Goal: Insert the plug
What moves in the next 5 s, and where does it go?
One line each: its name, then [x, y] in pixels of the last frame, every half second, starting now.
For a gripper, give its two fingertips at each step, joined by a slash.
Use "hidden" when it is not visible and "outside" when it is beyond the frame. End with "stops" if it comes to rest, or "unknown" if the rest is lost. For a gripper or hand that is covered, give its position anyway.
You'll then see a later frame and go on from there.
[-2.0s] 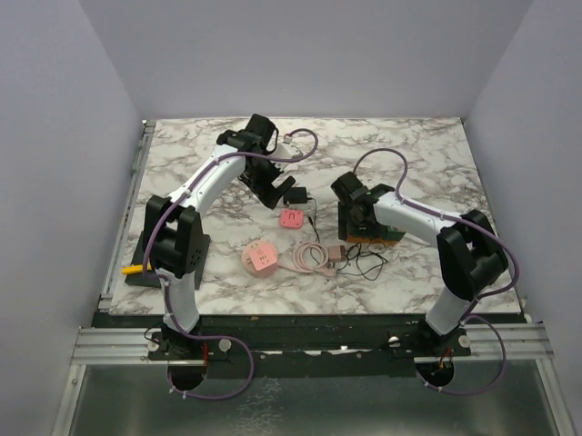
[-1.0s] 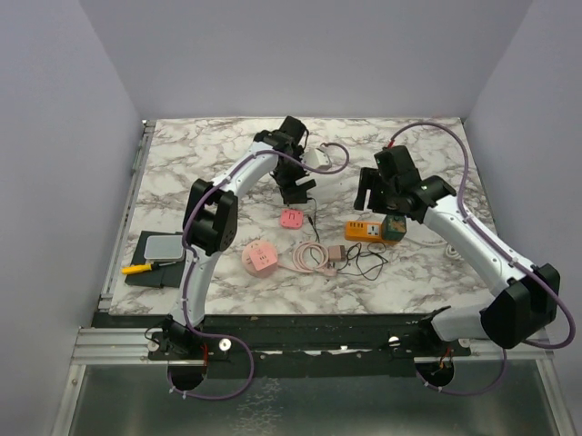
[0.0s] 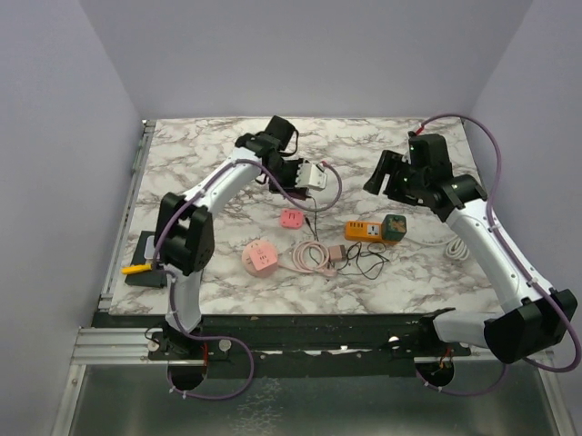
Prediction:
black power adapter: [296, 193] [313, 203] [320, 192] [321, 196] [324, 202] [335, 202] [349, 199] [353, 197] [353, 198] [353, 200] [349, 214]
robot's left gripper: [292, 182]/[290, 193] [310, 193]/[303, 202] [321, 186]/[315, 193] [322, 191]/[315, 198] [324, 193]/[317, 200] [314, 174]/[304, 204] [272, 208]/[276, 243] [263, 243]/[265, 273] [263, 246]/[265, 268] [259, 244]/[250, 264] [264, 240]/[247, 252]
robot's right gripper: [365, 186]/[389, 194] [341, 180]/[358, 183] [319, 206]/[336, 205] [324, 203]/[342, 201] [323, 200]/[328, 200] [334, 200]/[340, 200] [351, 197]/[359, 196] [354, 198]/[362, 197] [354, 195]/[362, 195] [354, 198]/[362, 197] [353, 215]/[360, 213]

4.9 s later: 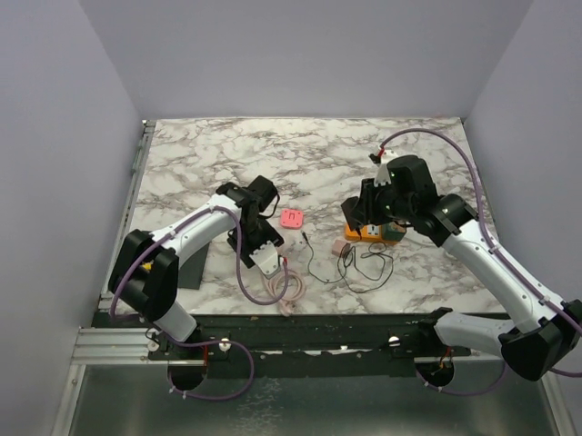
black power adapter: [352, 213] [333, 226] [313, 230] [295, 226] [287, 231] [290, 229] [299, 225] [310, 224] [319, 224] [319, 224] [316, 234]
robot's left gripper: [263, 240]/[246, 252] [275, 244]/[247, 259] [272, 223]/[250, 247] [258, 217]/[246, 248] [251, 205]/[253, 239] [250, 207]/[253, 240] [252, 207]/[254, 240] [260, 212]/[266, 243] [264, 223]/[276, 249] [263, 229]/[269, 246] [268, 233]/[262, 251]
robot's right gripper: [353, 213]/[361, 212] [333, 227]/[340, 225] [313, 229]/[319, 226] [293, 226]/[299, 222] [286, 231]/[292, 227] [286, 234]/[292, 230] [304, 219]/[310, 216] [314, 223]/[319, 218] [319, 225]/[324, 220] [320, 226]/[324, 220] [317, 239]/[320, 232]

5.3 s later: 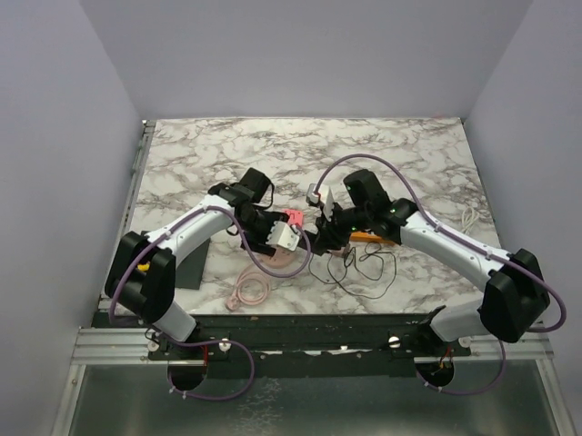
black power adapter: [311, 242] [302, 244] [295, 246] [294, 247] stops
robot's left gripper: [274, 232]/[265, 252] [273, 227]/[264, 259] [268, 228]/[262, 261] [267, 228]/[262, 261] [268, 229]/[261, 261] [267, 230]/[261, 262] [268, 231]/[260, 262] [273, 234]/[263, 264] [280, 241]/[267, 269] stops
robot's right gripper: [314, 245]/[315, 237] [303, 247]/[304, 240] [297, 248]/[298, 241] [296, 249]/[297, 242] [294, 249]/[295, 242] [294, 246]/[295, 239] [295, 247]/[296, 240] [295, 247]/[295, 240] [293, 248]/[293, 241] [291, 248]/[292, 240] [285, 251]/[292, 224]

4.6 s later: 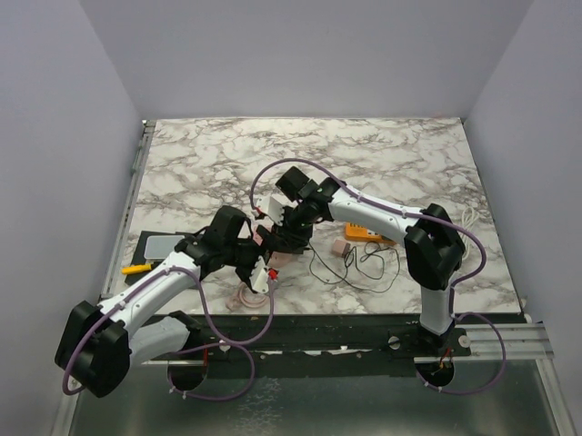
robot's left gripper: [281, 241]/[268, 268] [278, 241]/[265, 269] [282, 243]/[267, 269] [288, 243]/[274, 263] [286, 242]/[273, 260] [283, 245]/[276, 255] [281, 249]/[277, 255] [280, 250]/[276, 255] [279, 251]/[275, 256] stops
robot's right gripper: [291, 248]/[292, 240] [283, 249]/[290, 221] [294, 235]/[299, 219] [308, 228]/[312, 222] [301, 230]/[305, 222] [293, 239]/[297, 232] [286, 237]/[288, 231] [286, 244]/[288, 238] [285, 246]/[287, 239] [282, 250]/[284, 243] [282, 250]/[284, 244]

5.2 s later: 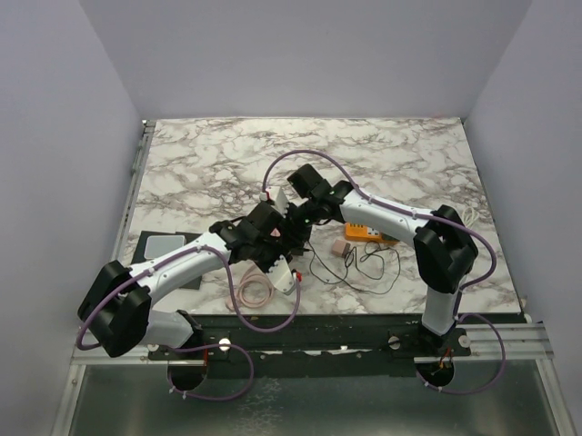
small pinkish-brown charger plug: [341, 248] [341, 248] [341, 248] [341, 248] [341, 248] [341, 248] [341, 248] [341, 248] hidden hidden [323, 193]
robot's left gripper: [277, 255]/[273, 259] [276, 255]/[273, 259] [266, 269]/[262, 273] [272, 258]/[264, 271] [286, 217]/[280, 252] [272, 175]/[286, 208] [272, 167]/[291, 197] [274, 167]/[292, 198] [273, 173]/[291, 204] [279, 173]/[301, 199] [295, 172]/[316, 185]
robot's right gripper: [282, 250]/[284, 244] [282, 250]/[284, 244] [277, 248]/[289, 222] [282, 222]/[300, 197] [323, 227]/[351, 218] [320, 245]/[348, 237] [319, 250]/[346, 241] [324, 258]/[348, 249] [330, 248]/[342, 244] [321, 201]/[334, 197] [317, 200]/[329, 191]

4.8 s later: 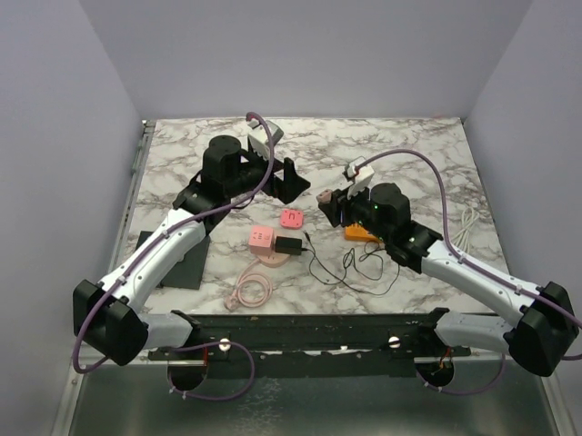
small pinkish-brown charger plug: [325, 196] [322, 189] [319, 186] [317, 189] [300, 216] [304, 223] [308, 220] stops
robot's left gripper: [286, 166]/[310, 183] [302, 178]/[319, 189] [306, 183]/[317, 189] [313, 189]/[316, 191] [298, 214]/[299, 220] [303, 224]/[303, 230] [306, 221]/[306, 227] [302, 206]/[305, 239] [307, 212]/[308, 227] [306, 219]/[306, 223] [303, 217]/[304, 223]
robot's right gripper: [321, 202]/[333, 195] [313, 197]/[324, 186] [310, 194]/[320, 183] [300, 201]/[317, 178] [314, 226]/[318, 199] [309, 233]/[310, 210] [307, 229]/[307, 222] [313, 228]/[315, 220] [309, 217]/[311, 210] [309, 221]/[310, 212] [310, 218]/[314, 190]

